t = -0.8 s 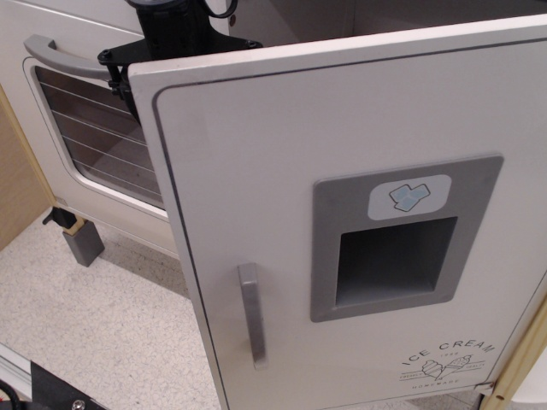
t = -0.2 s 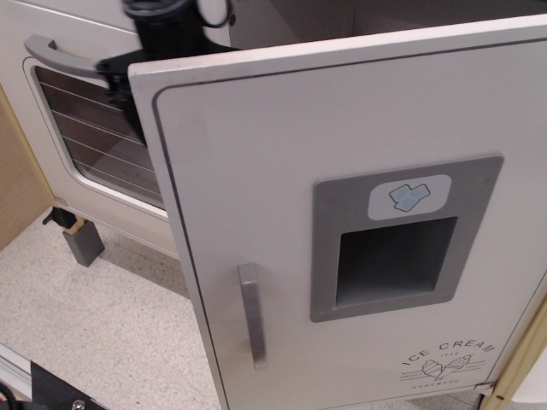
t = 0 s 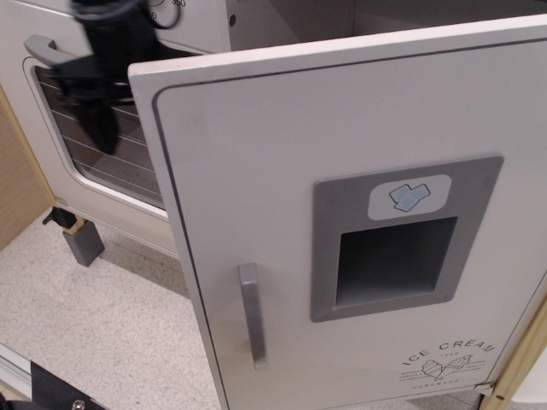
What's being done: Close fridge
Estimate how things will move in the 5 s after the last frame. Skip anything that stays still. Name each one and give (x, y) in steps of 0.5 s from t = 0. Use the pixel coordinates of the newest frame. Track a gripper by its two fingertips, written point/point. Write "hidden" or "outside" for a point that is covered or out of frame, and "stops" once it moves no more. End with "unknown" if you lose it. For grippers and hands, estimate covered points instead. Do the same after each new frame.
white toy fridge door: (359, 209) (359, 209) (359, 209) (359, 209) (359, 207) (359, 192) (371, 175) (380, 164) (386, 159) (391, 156) (393, 154)
black robot gripper: (111, 154)/(195, 154) (49, 176)/(131, 182) (6, 209)/(84, 222) (21, 234)/(100, 255) (60, 243)/(146, 264) (104, 217)/(193, 226) (138, 171)/(225, 172) (177, 141)/(260, 138) (213, 125)/(293, 119) (224, 119)/(303, 112) (220, 118)/(298, 112)

